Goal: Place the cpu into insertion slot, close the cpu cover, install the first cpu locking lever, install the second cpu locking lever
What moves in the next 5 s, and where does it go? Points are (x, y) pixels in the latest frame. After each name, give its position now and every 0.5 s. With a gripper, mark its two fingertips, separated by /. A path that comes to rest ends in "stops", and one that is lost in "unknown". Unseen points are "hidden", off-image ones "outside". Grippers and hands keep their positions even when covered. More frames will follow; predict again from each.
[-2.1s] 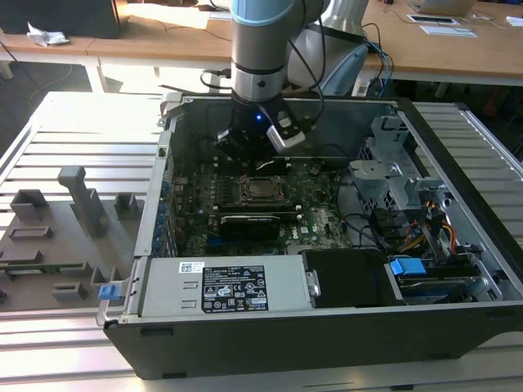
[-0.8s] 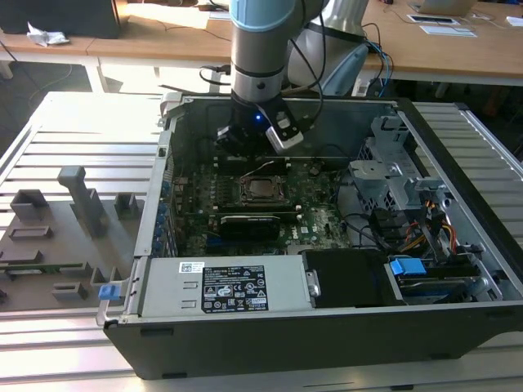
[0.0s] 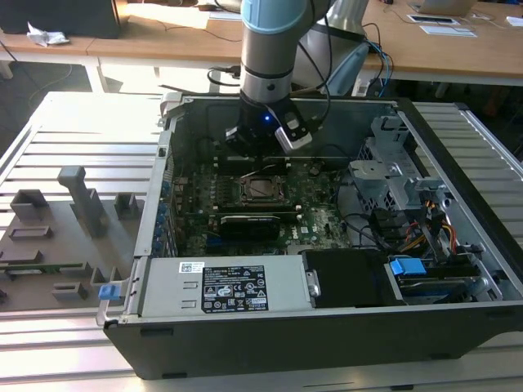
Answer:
gripper: (258, 168)/(258, 168) (262, 169)/(261, 169) (264, 169)/(264, 169) (270, 169)/(269, 169) (270, 170)/(270, 170) (272, 172)/(271, 172) (272, 173)/(272, 173) (272, 175)/(272, 175) (273, 177)/(272, 177) (275, 180)/(274, 180) (275, 181)/(275, 181)

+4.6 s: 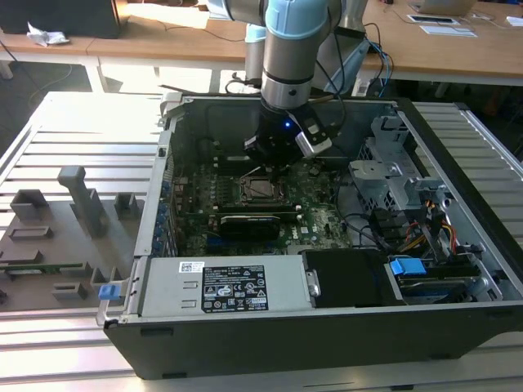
gripper: (275, 180)/(275, 180) (275, 181)/(275, 181) (276, 174)/(276, 174) (278, 165)/(277, 165) (278, 161)/(278, 161) (267, 160)/(267, 160) (261, 162)/(261, 162) (260, 164)/(260, 164) (260, 165)/(260, 165) (261, 167)/(261, 167) (265, 169)/(264, 169)

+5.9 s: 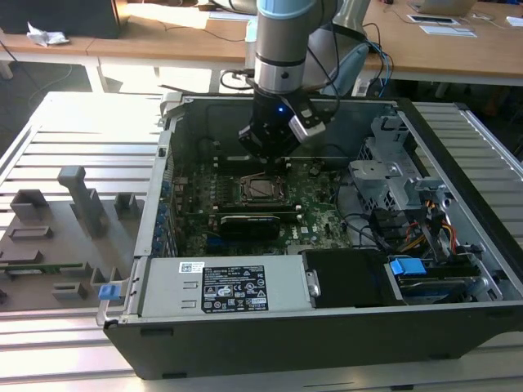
gripper: (270, 172)/(270, 172) (271, 173)/(271, 173) (272, 175)/(271, 175) (273, 178)/(272, 178) (273, 178)/(272, 178) (273, 177)/(272, 177) (272, 176)/(272, 176) (272, 176)/(272, 176) (272, 172)/(272, 172) (273, 179)/(273, 179) (273, 186)/(273, 186)

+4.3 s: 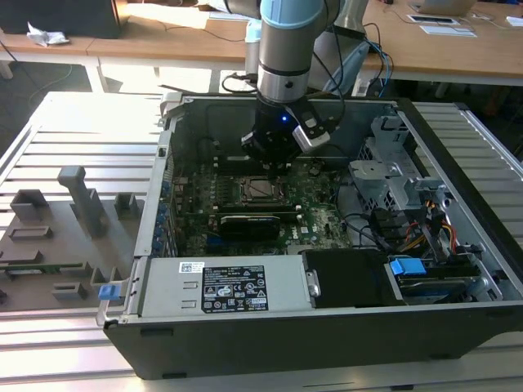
gripper: (273, 176)/(272, 176) (273, 183)/(273, 183) (274, 190)/(274, 190) (275, 185)/(274, 185) (276, 177)/(275, 177) (277, 170)/(276, 170) (277, 167)/(277, 167) (277, 167)/(277, 167) (277, 167)/(277, 167) (277, 168)/(277, 168) (278, 173)/(278, 173)

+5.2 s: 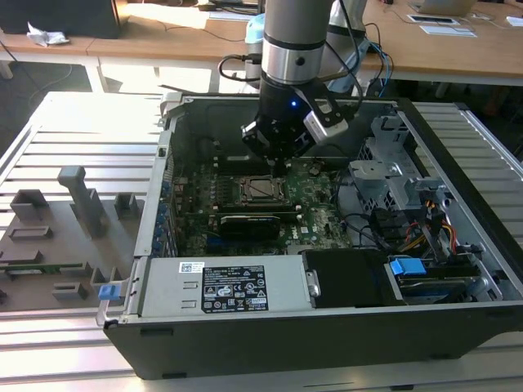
gripper: (278, 174)/(278, 174) (278, 176)/(278, 176) (278, 173)/(278, 173) (277, 164)/(276, 164) (277, 162)/(276, 162) (276, 162)/(276, 162) (277, 164)/(276, 164) (277, 167)/(276, 167) (277, 175)/(277, 175) (278, 182)/(278, 182) (277, 187)/(277, 187)

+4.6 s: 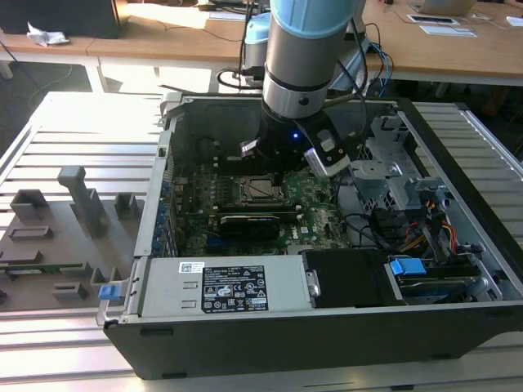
second metal CPU locking lever: (272, 183) (271, 183) (269, 184) (267, 185) (263, 188) (260, 192) (258, 195) (257, 198) stops
gripper: (278, 183)/(278, 183) (277, 188)/(277, 188) (273, 193)/(273, 193) (270, 196)/(270, 197) (265, 200)/(264, 200) (254, 201)/(254, 202) (248, 203)/(248, 203) (241, 204)/(240, 204) stops

